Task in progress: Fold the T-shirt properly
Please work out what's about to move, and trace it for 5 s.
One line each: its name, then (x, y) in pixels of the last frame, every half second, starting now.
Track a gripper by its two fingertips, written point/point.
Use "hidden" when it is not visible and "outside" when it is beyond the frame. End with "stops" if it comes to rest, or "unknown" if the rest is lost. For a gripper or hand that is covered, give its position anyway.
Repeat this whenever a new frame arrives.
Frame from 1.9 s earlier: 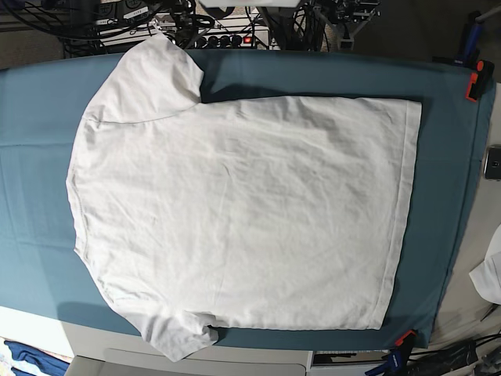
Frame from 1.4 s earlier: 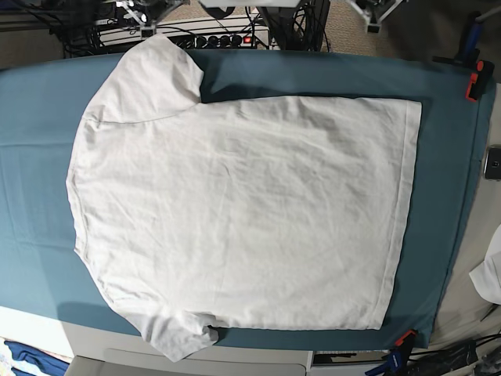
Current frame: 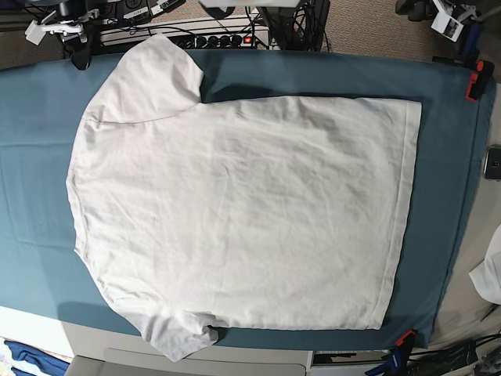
white T-shirt: (236, 205) (236, 205) (236, 205) (236, 205) (236, 205) (236, 205) (236, 205) (235, 199) (233, 194) (231, 188) (228, 167)
robot's left gripper: (411, 20)/(400, 13) (412, 19)/(401, 13) (417, 29)/(405, 23) (420, 63)/(409, 58) (443, 116)/(432, 113) (444, 122)/(437, 122) (420, 118)/(409, 117) (419, 121)/(418, 121) (417, 119)/(416, 119) (410, 101)/(409, 101) (411, 78)/(410, 77)
robot's right gripper: (92, 66)/(90, 62) (101, 85)/(95, 78) (137, 86)/(131, 80) (141, 74)/(140, 74) (141, 74)/(141, 74) (141, 74)/(140, 74) (141, 74)/(140, 74) (141, 75)/(141, 75) (148, 72)/(148, 72) (132, 45)/(132, 45) (123, 21)/(123, 21)

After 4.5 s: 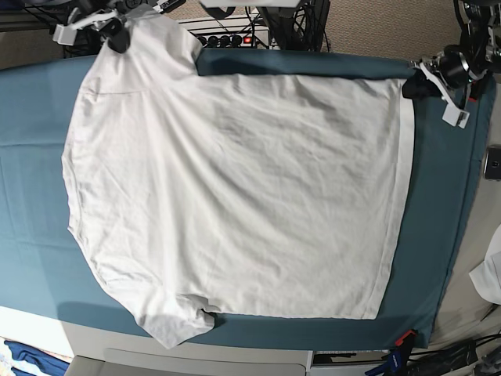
white T-shirt: (231, 188) (228, 167) (228, 154) (227, 150) (225, 158) (224, 166) (224, 175) (225, 185) (225, 190) stops
robot's left gripper: (410, 101)/(409, 101) (411, 78)/(410, 77) (415, 61)/(413, 60) (413, 48)/(411, 48) (407, 72)/(405, 71) (415, 103)/(413, 102) (401, 130)/(399, 129) (409, 142)/(407, 141) (416, 155)/(414, 155) (418, 156)/(416, 155) (449, 159)/(429, 158)
robot's right gripper: (132, 45)/(132, 45) (123, 21)/(123, 21) outside outside (113, 17)/(113, 17) (104, 89)/(104, 88) (117, 139)/(117, 139) (118, 153)/(118, 152) (116, 163)/(115, 163) (119, 173)/(118, 173) (100, 167)/(84, 162)

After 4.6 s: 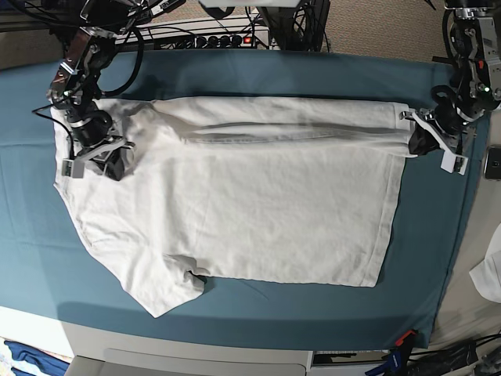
robot's left gripper: (418, 156)/(417, 155) (465, 162)/(444, 161) (474, 145)/(454, 144) (468, 139)/(448, 137) (456, 118)/(439, 120) (434, 116)/(416, 114) (409, 120)/(390, 117) (397, 111)/(395, 111) (400, 97)/(399, 97) stops
robot's right gripper: (125, 172)/(124, 172) (75, 159)/(63, 151) (70, 104)/(61, 95) (64, 107)/(61, 105) (63, 109)/(63, 108) (63, 109)/(63, 108) (63, 109)/(63, 108) (68, 104)/(67, 104) (59, 89)/(59, 89) (60, 103)/(50, 93) (79, 113)/(74, 109)

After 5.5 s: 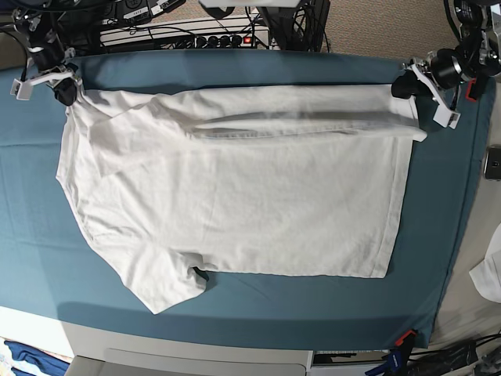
white T-shirt: (231, 183) (231, 175) (229, 168) (229, 163) stops
robot's left gripper: (401, 97)/(399, 96) (404, 88)/(402, 88) (405, 87)/(403, 86) (405, 80)/(403, 80) (408, 80)/(401, 78) (448, 86)/(439, 83) (473, 151)/(463, 149) (430, 227)/(422, 225) (422, 267)/(415, 270) (392, 251)/(385, 254) (381, 255)/(379, 256)
robot's right gripper: (78, 99)/(76, 98) (72, 81)/(70, 80) (69, 70)/(67, 69) (70, 62)/(68, 61) (67, 63)/(60, 61) (50, 75)/(42, 73) (29, 143)/(21, 140) (93, 188)/(83, 188) (106, 197)/(96, 196) (118, 205)/(109, 204) (118, 203)/(110, 202)

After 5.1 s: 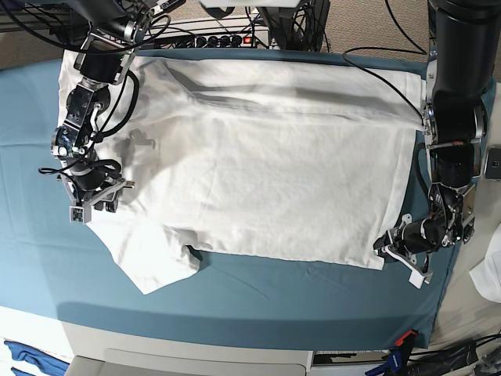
robot's left gripper: (380, 255)/(379, 256) (380, 256)/(379, 256) (380, 256)/(379, 256) (380, 256)/(379, 256) (380, 256)/(379, 256) (380, 256)/(379, 256) (381, 256)/(380, 256) (381, 255)/(380, 256) (385, 246)/(385, 247) (385, 246)/(384, 246) (381, 258)/(380, 258)
robot's right gripper: (118, 203)/(108, 202) (107, 227)/(92, 222) (91, 225)/(76, 219) (105, 224)/(90, 219) (116, 227)/(102, 223) (126, 226)/(111, 224) (126, 216)/(112, 215) (127, 225)/(112, 224) (134, 224)/(119, 222) (123, 220)/(121, 219) (104, 219)/(103, 219)

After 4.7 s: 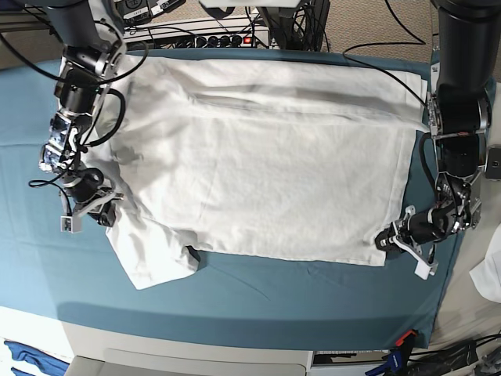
white T-shirt: (236, 162) (234, 161) (234, 154) (233, 137) (233, 131) (232, 125) (232, 122) stops
robot's left gripper: (383, 249)/(382, 250) (387, 252)/(386, 252) (397, 226)/(397, 226) (406, 191)/(405, 191) (409, 190)/(408, 190) (404, 173)/(404, 172) (415, 154)/(414, 153) (387, 133)/(387, 132) (375, 133)/(374, 132) (372, 108)/(371, 107) (373, 92)/(372, 91)
robot's right gripper: (117, 218)/(115, 218) (103, 215)/(101, 215) (107, 193)/(105, 194) (91, 178)/(89, 178) (93, 170)/(92, 171) (78, 150)/(77, 151) (82, 148)/(80, 148) (85, 147)/(83, 147) (93, 142)/(92, 142) stops

